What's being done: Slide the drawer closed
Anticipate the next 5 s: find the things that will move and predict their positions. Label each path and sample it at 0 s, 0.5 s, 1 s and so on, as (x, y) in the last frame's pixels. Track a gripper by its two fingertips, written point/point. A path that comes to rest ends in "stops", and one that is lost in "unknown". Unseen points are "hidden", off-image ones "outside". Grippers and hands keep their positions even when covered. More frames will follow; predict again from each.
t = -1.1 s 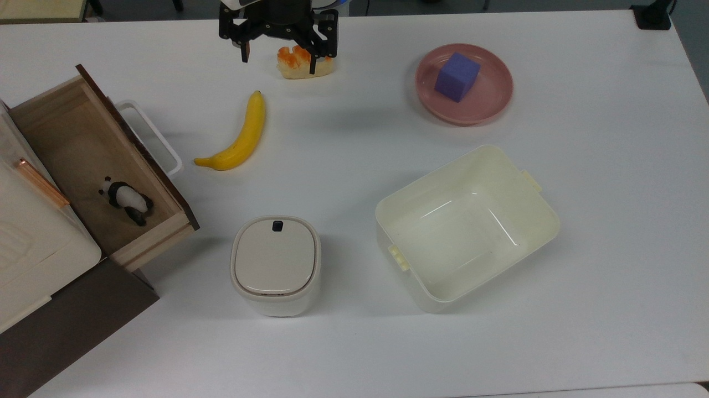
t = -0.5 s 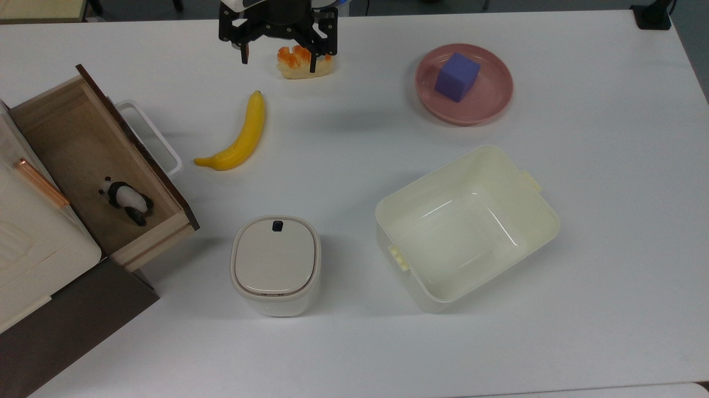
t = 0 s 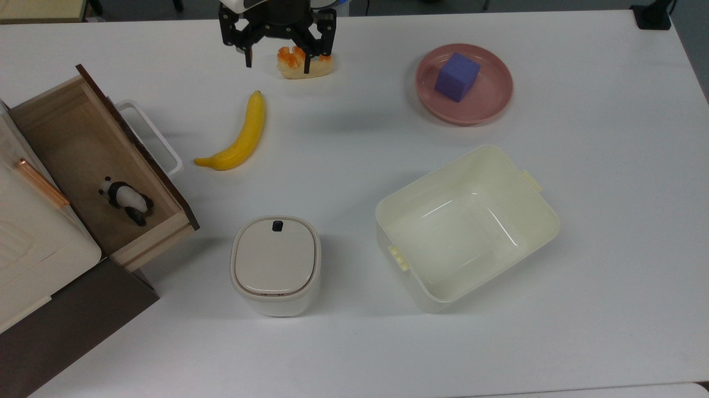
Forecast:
wooden drawer with white handle: (97, 169) (97, 169) (97, 169) (97, 169) (97, 169) (86, 176) (61, 192) (35, 209) (29, 213) stops
panda toy: (127, 200) (127, 200) (127, 200) (127, 200) (127, 200) (115, 206) (97, 218) hidden hidden hidden hidden
gripper: (251, 62)/(305, 67) (278, 69)/(287, 70) (277, 71)/(277, 71) (221, 106)/(222, 106) (175, 129)/(175, 130) (157, 137)/(157, 138) (131, 160)/(131, 160) (94, 179)/(94, 179) (94, 182)/(94, 182) (175, 168)/(175, 168) (270, 118)/(272, 118)

